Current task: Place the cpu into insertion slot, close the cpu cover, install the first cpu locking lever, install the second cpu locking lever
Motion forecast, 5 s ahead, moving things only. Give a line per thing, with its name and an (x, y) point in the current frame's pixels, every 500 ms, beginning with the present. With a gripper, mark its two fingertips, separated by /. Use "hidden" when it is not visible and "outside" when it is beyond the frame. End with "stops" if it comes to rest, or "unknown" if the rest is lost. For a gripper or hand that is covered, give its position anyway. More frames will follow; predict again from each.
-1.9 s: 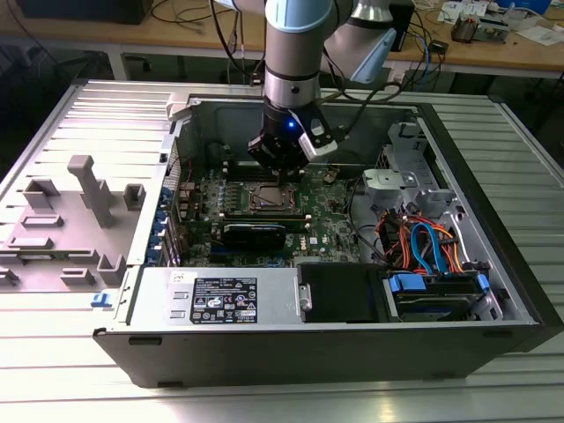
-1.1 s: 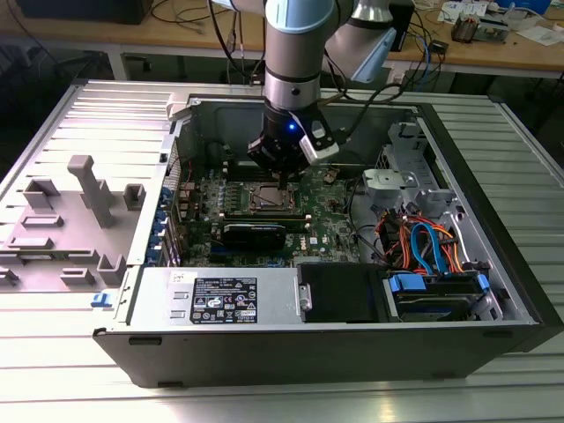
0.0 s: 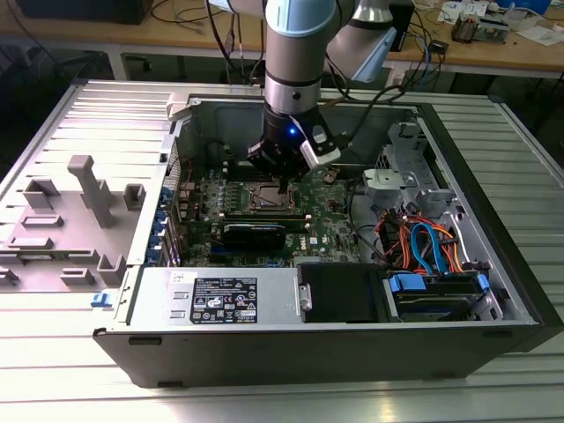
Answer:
gripper: (283, 189)/(282, 189) (283, 188)/(282, 188) (283, 191)/(283, 191) (284, 190)/(284, 190) (284, 193)/(284, 193) (284, 196)/(284, 196) (284, 197)/(284, 197) (284, 197)/(284, 197) (284, 197)/(284, 197) (280, 198)/(280, 198) (279, 200)/(279, 200)

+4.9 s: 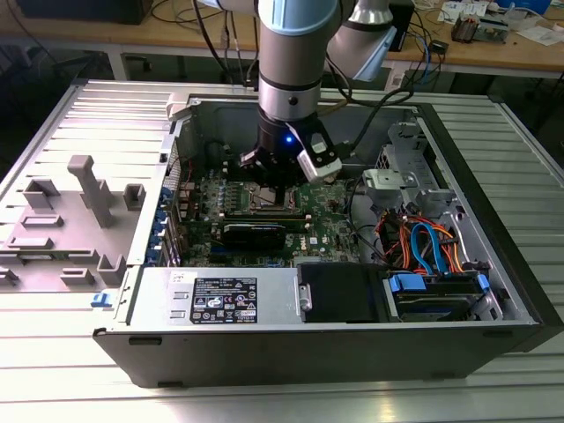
gripper: (279, 200)/(279, 200) (277, 201)/(277, 201) (272, 201)/(272, 201) (266, 202)/(266, 202) (265, 206)/(265, 206) (265, 205)/(265, 205) (264, 205)/(263, 205) (259, 207)/(259, 207) (259, 207)/(258, 207) (263, 207)/(263, 207) (272, 207)/(272, 207)

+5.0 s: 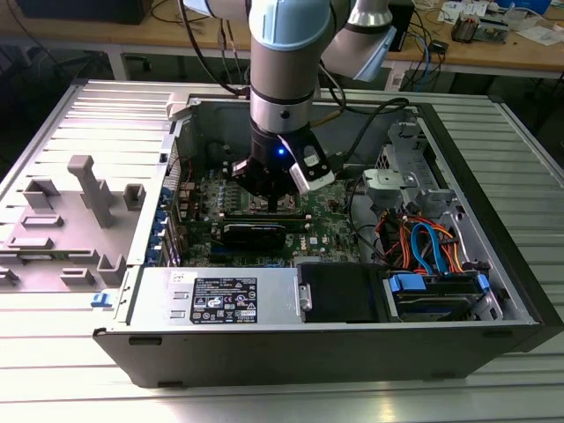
gripper: (272, 207)/(272, 207) (274, 206)/(273, 206) (268, 205)/(267, 205) (262, 204)/(261, 204) (259, 205)/(259, 205) stops

